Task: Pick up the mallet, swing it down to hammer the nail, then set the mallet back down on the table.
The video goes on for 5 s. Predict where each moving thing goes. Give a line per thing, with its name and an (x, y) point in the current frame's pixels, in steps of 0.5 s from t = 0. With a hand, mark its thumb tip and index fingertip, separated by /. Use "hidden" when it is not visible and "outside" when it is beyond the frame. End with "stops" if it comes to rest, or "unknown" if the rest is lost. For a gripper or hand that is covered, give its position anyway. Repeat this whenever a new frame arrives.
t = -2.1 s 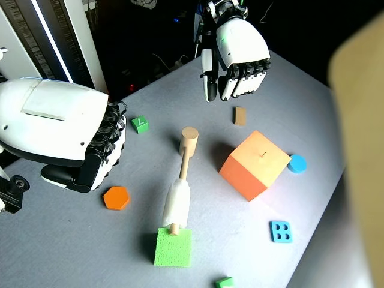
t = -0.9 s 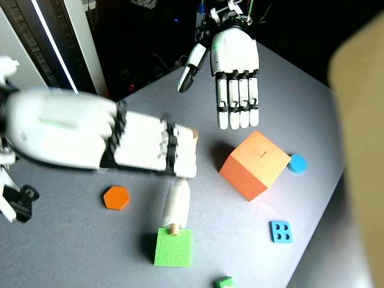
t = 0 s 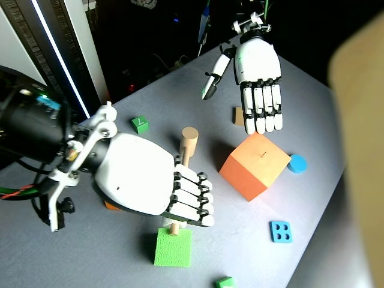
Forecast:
wooden mallet with white-wrapped handle: (181, 183) (181, 183) (181, 183) (181, 183) (181, 183) (181, 183) (181, 183) (175, 179) (173, 174) (156, 172) (158, 175)
left robot hand: (157, 150)/(209, 184) (177, 161)/(224, 187) (178, 169)/(218, 190) (176, 179)/(217, 198) (177, 179)/(213, 195) (178, 180)/(209, 192) (179, 180)/(205, 190) (174, 178)/(186, 183) (172, 172)/(183, 178) (155, 167)/(167, 174) (158, 163)/(175, 173)
right robot hand: (205, 98)/(250, 133) (210, 103)/(254, 136) (210, 108)/(253, 141) (211, 110)/(254, 143) (210, 110)/(254, 143) (209, 111)/(254, 143) (209, 111)/(254, 143) (211, 112)/(254, 144) stops

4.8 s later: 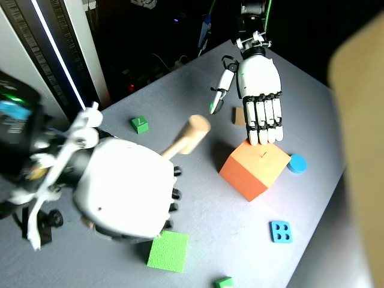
wooden mallet with white-wrapped handle: (144, 175) (190, 176) (211, 164) (227, 160) (240, 158) (248, 156) (225, 181) (234, 173) (220, 171) (198, 163) (175, 150)
left robot hand: (141, 165)/(158, 175) (196, 160)/(215, 168) (220, 150)/(240, 157) (232, 147)/(249, 156) (241, 148)/(258, 158) (250, 147)/(266, 157) (224, 176)/(236, 186) (234, 166)/(248, 175) (218, 165)/(232, 174) (197, 156)/(210, 164) (178, 141)/(190, 148)

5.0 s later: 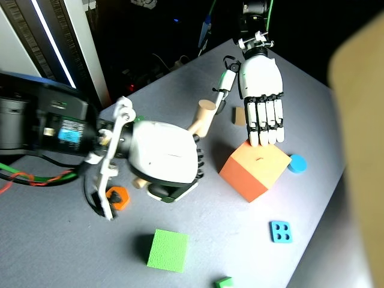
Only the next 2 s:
wooden mallet with white-wrapped handle: (174, 149) (182, 154) (189, 158) (193, 172) (189, 185)
left robot hand: (177, 141)/(190, 147) (185, 145)/(198, 152) (193, 149)/(207, 157) (194, 152)/(217, 171) (188, 150)/(219, 175)
right robot hand: (215, 114)/(254, 146) (223, 101)/(270, 133) (230, 87)/(285, 120) (228, 85)/(283, 118) (228, 86)/(282, 119)

